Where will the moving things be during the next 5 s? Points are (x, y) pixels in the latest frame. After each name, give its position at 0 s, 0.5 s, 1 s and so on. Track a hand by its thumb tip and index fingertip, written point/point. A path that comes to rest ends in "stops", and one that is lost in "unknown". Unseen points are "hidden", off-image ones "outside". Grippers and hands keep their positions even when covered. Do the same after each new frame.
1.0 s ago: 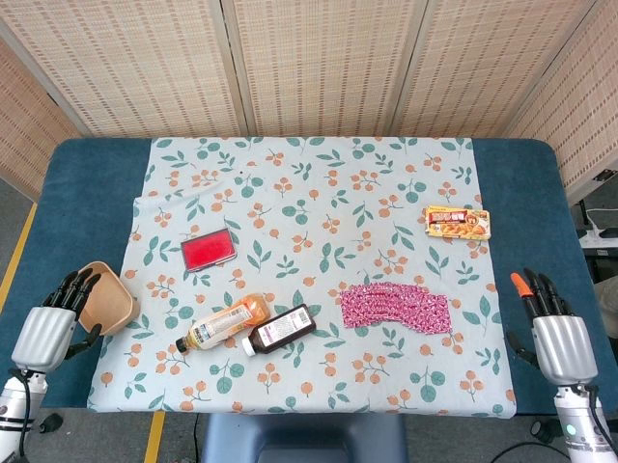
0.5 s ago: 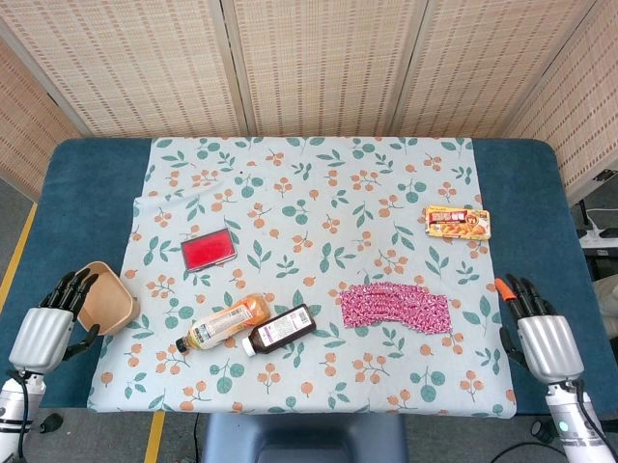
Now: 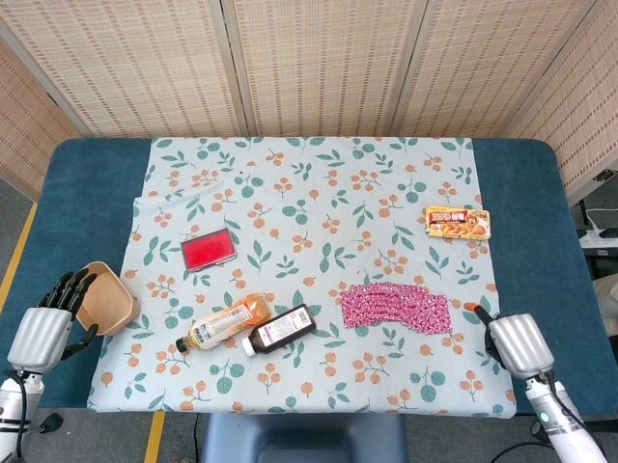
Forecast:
pink patterned playing card: (437, 314) (437, 314) (437, 314) (437, 314) (441, 314) (459, 327) (465, 331) (467, 332) stops
right robot hand: (488, 334)/(466, 306) (477, 339)/(459, 318) (462, 333)/(444, 313) (454, 328)/(437, 309) (456, 327)/(441, 309) (475, 332)/(464, 319) (479, 336)/(470, 324) (475, 336)/(465, 324) (473, 335)/(463, 323) (457, 328)/(442, 313) (447, 323)/(433, 308)

